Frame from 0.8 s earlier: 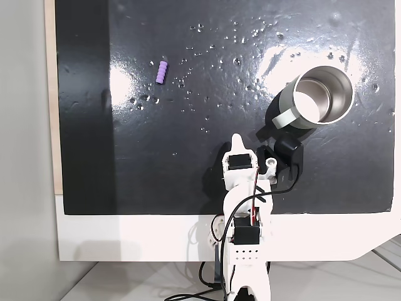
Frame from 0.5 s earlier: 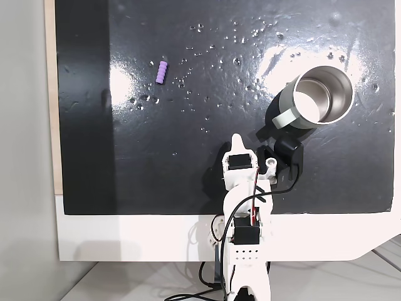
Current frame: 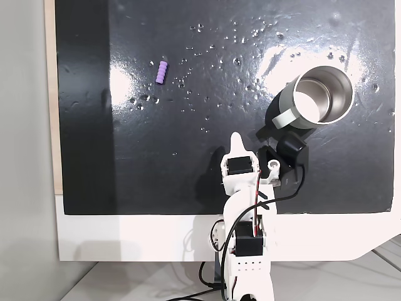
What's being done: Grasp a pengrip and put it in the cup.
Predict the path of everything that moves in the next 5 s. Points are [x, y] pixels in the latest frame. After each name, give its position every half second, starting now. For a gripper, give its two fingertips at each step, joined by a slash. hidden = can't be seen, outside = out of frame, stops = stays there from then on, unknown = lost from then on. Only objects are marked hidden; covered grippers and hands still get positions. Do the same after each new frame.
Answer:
gripper: [241, 134]/[241, 134] [244, 105]/[244, 105] [223, 75]/[216, 65] [211, 43]/[192, 26] [196, 42]/[175, 30] [181, 52]/[159, 42] [171, 69]/[150, 59] [167, 77]/[148, 70] [166, 78]/[165, 78] [167, 76]/[166, 76] [226, 75]/[225, 74]

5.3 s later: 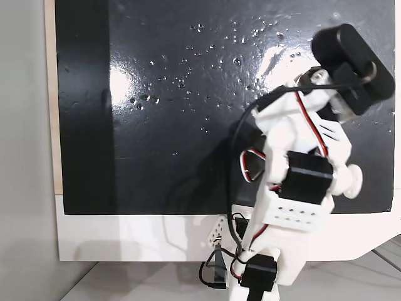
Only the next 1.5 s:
purple ribbed pen grip: hidden [346, 82] [344, 87] [302, 98]
gripper: [287, 95]/[286, 94] [339, 83]/[339, 82] [339, 89]/[335, 82] [334, 92]/[320, 67]

